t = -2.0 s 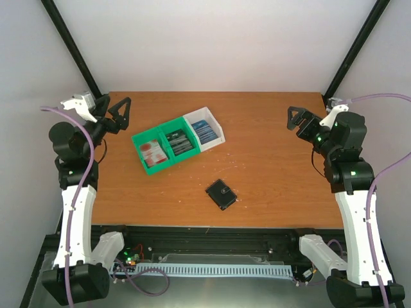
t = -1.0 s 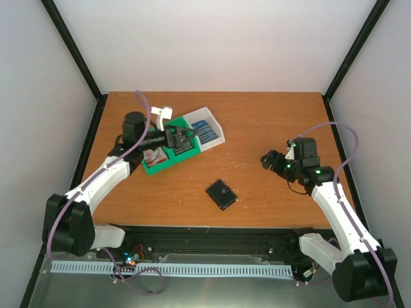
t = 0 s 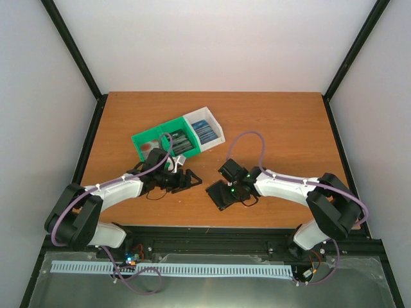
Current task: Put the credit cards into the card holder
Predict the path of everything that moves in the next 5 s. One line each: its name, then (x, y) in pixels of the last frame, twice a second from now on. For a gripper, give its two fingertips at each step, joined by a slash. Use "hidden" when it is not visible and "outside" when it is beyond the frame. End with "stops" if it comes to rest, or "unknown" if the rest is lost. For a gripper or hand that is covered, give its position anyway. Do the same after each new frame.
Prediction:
black card holder: (222, 195) (218, 195) (215, 196) (211, 195) (209, 194) (208, 194) (208, 193) (211, 191) (213, 189) stops
robot's left gripper: (190, 186)/(202, 182) (190, 188)/(201, 184) (190, 191)/(201, 186) (191, 194)/(199, 190) (194, 193)/(201, 189) (197, 192)/(204, 188) (198, 192)/(201, 190) (200, 189)/(202, 188) stops
robot's right gripper: (224, 198)/(230, 197) (221, 193)/(233, 192) (222, 197)/(228, 196) (209, 192)/(220, 192) (208, 192)/(221, 190) (208, 192)/(217, 191) (208, 192)/(217, 191) (212, 186)/(223, 185) (223, 185)/(230, 184) (210, 183)/(220, 180) (215, 183)/(222, 180)

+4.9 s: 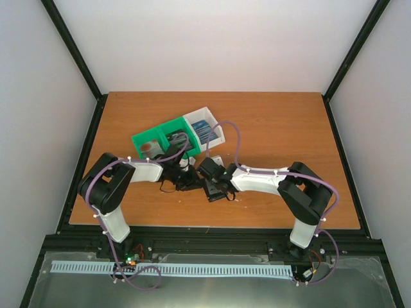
black card holder: (214, 188) (224, 187) (229, 187) (228, 187) (221, 186) (212, 185) (212, 185) (209, 187) (208, 186) stops
robot's left gripper: (200, 188)/(202, 187) (200, 187)/(202, 186) (201, 185)/(207, 182) (204, 185)/(211, 182) (208, 187)/(214, 184) (209, 187)/(211, 185) (208, 187)/(210, 186) (207, 188)/(208, 188) (206, 187)/(207, 187) stops
robot's right gripper: (214, 183)/(222, 180) (228, 182)/(231, 181) (232, 180)/(233, 180) (235, 183)/(241, 183) (227, 184)/(229, 185) (218, 184)/(221, 185) (211, 180)/(222, 180) (210, 182)/(222, 182) (207, 182)/(220, 183) (228, 185)/(235, 185) (211, 179)/(224, 178)

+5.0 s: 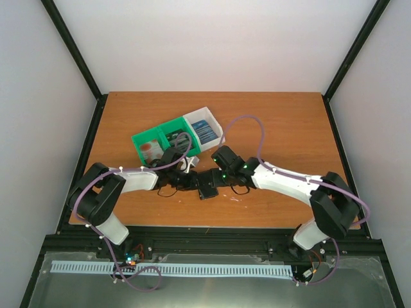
robot's left gripper: (204, 185)/(205, 185) (204, 185)/(205, 185) (203, 186)/(206, 185) (194, 182)/(208, 180) (195, 180)/(209, 178) (197, 181)/(206, 180) (200, 181)/(203, 181) stops
robot's right gripper: (210, 179)/(222, 178) (216, 184)/(220, 184) (216, 183)/(217, 183) (222, 182)/(223, 182) (219, 179)/(220, 178) (220, 178)/(221, 178) (225, 177)/(236, 175) (207, 175)/(222, 174) (209, 179)/(223, 177) (225, 178)/(238, 176) (208, 172)/(212, 171)

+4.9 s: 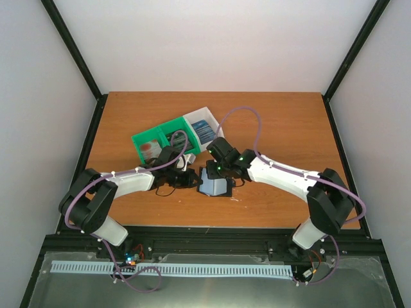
green and white card bins: (179, 141) (179, 141) (179, 141) (179, 141) (179, 141) (179, 141) (180, 140) (190, 137) stops
red card with black stripe: (150, 148) (150, 148) (150, 148) hidden hidden hidden hidden hidden (163, 149) stops
robot's left gripper: (201, 182)/(202, 182) (193, 184)/(199, 183) (190, 183)/(197, 182) (179, 170)/(188, 168) (165, 144)/(178, 142) (150, 145)/(158, 144) (161, 152)/(167, 152) (170, 149)/(178, 151) (159, 145)/(168, 149) (156, 142)/(164, 146) (159, 144)/(164, 146)
robot's right gripper: (209, 170)/(213, 170) (209, 181)/(217, 180) (206, 184)/(220, 181) (207, 183)/(223, 180) (203, 176)/(218, 174) (207, 178)/(221, 176) (209, 178)/(222, 176) stops

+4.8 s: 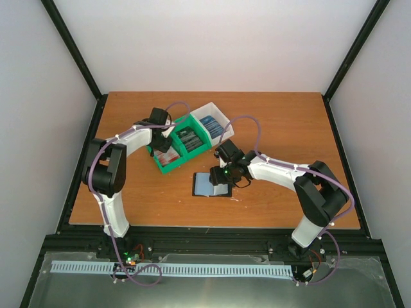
robot's left gripper: (158, 143)/(165, 146) (159, 144)/(163, 146) (158, 142)/(160, 143) (157, 140)/(159, 141) (154, 136)/(156, 137) (151, 133)/(154, 134) (149, 129)/(152, 131) (149, 129)/(154, 132) stops

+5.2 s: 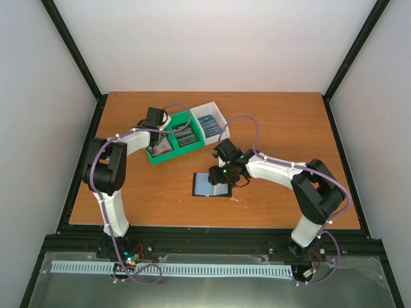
red card with black stripe: (159, 142) (159, 139) (156, 133) (174, 126) (192, 120) (192, 123) (192, 126) (190, 128) (188, 127) (188, 141) (184, 172)
red and white card: hidden hidden hidden hidden (193, 120) (194, 123) (195, 128) (193, 145) (196, 192) stops
robot's left gripper: (149, 130)/(152, 132) (151, 131)/(151, 131) (148, 125)/(149, 125) (160, 111)/(161, 111) (186, 124)/(186, 124) (186, 129)/(186, 129) (186, 129)/(186, 129) (184, 129)/(184, 129) (185, 130)/(185, 129) (185, 141)/(185, 141) (180, 174)/(181, 174)
robot's right gripper: (209, 180)/(222, 178) (209, 180)/(222, 178) (205, 171)/(218, 169) (206, 142)/(220, 143) (202, 120)/(211, 120) (203, 116)/(205, 117) (202, 118)/(203, 119) (200, 122)/(201, 125) (202, 130)/(207, 134) (208, 153)/(217, 155) (203, 188)/(214, 190)

